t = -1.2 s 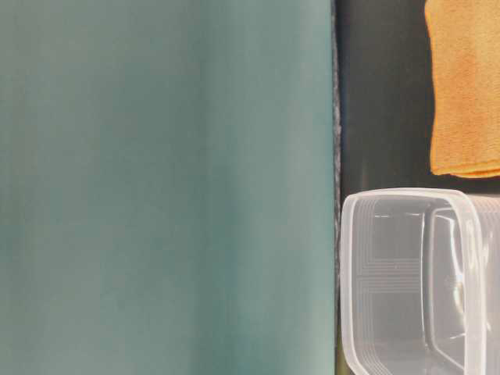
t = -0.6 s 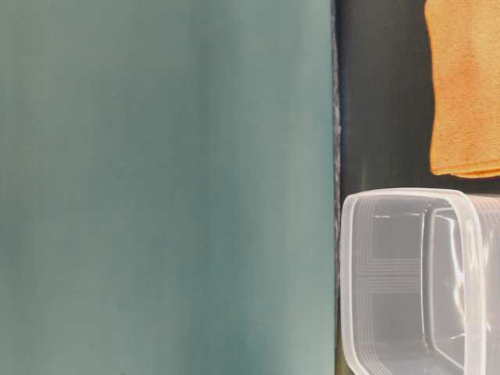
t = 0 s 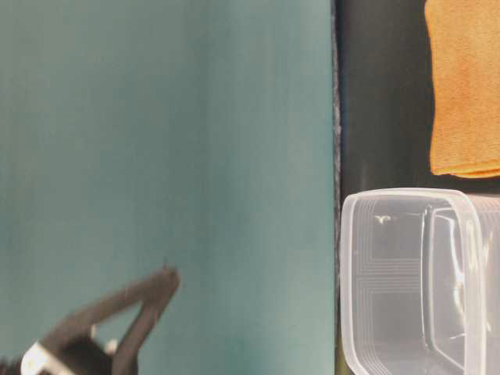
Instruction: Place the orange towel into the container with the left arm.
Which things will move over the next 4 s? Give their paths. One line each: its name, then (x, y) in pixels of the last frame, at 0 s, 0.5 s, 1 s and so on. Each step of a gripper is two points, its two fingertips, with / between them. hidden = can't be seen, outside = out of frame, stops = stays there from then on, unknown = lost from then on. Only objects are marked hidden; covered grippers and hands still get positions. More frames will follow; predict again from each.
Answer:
orange towel: (467, 87) (467, 87) (467, 87) (467, 87) (427, 127) (356, 198) (284, 269) (276, 285) (284, 284)
black robot gripper: (176, 274)/(170, 269) (256, 154)/(251, 146) (412, 60)/(399, 62) (490, 37)/(481, 54) (447, 93)/(446, 110) (353, 190)/(351, 194) (259, 286)/(256, 279) (249, 306)/(246, 296) (260, 304)/(257, 293)

